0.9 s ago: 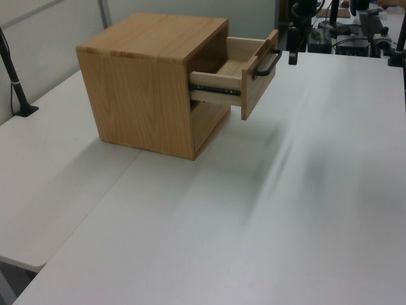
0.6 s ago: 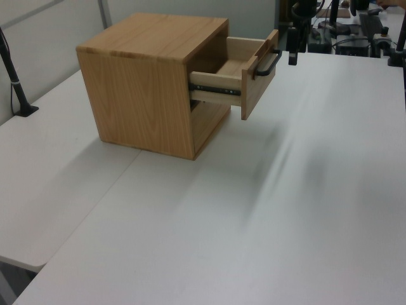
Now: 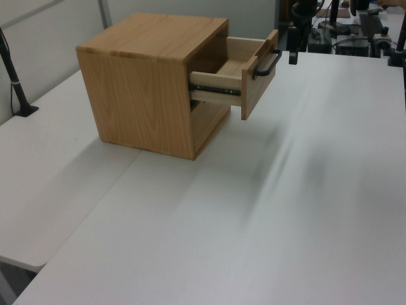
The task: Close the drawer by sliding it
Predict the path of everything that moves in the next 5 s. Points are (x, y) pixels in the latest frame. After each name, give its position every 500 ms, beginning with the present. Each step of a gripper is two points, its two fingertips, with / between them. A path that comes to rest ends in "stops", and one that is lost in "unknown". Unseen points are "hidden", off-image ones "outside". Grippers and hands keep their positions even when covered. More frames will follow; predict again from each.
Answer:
wooden drawer with black handle: (237, 74) (237, 74) (237, 74) (237, 74) (228, 72) (215, 70) (203, 68) stops
gripper: (302, 53)/(293, 64) (301, 57)/(294, 66) (297, 66)/(296, 67) (285, 75)/(285, 75) (273, 76)/(273, 76) (246, 68)/(246, 69) (222, 67)/(221, 67) (222, 67)/(221, 67) (254, 71)/(254, 71) (284, 59)/(284, 60) (300, 49)/(298, 51)

